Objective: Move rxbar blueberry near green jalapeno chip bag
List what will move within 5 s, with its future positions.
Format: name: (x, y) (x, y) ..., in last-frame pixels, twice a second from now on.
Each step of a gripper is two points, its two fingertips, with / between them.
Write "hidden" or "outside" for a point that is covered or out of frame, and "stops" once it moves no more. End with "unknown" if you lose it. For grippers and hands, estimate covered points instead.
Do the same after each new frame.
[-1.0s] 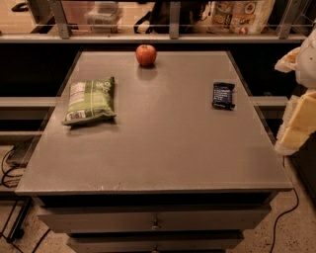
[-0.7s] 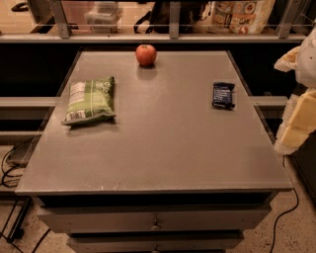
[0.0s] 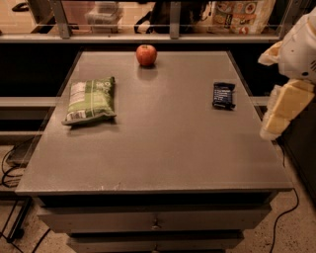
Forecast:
robot gripper: (267, 135)/(260, 60) (252, 120)/(250, 55) (243, 110)/(244, 51) (235, 106)/(238, 50) (221, 105)/(225, 54) (213, 106)/(220, 61) (212, 110)/(220, 70) (213, 113)/(221, 78) (211, 112)/(217, 82) (211, 106)/(215, 87) (212, 102)/(215, 83)

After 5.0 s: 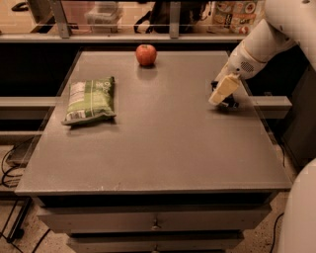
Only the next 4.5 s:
dark blue snack bar: (225, 94) (222, 85) (201, 72) (183, 61) (177, 62) (165, 66) (140, 75) (122, 90) (111, 99) (113, 105)
robot gripper: (212, 102)/(215, 83) (211, 86)/(213, 70) (195, 65)/(196, 53) (178, 52)/(180, 40) (173, 52)/(174, 41) (160, 57)/(162, 45) (137, 66)/(138, 53) (117, 80)/(119, 68) (105, 89)/(107, 78) (94, 98)/(103, 74)

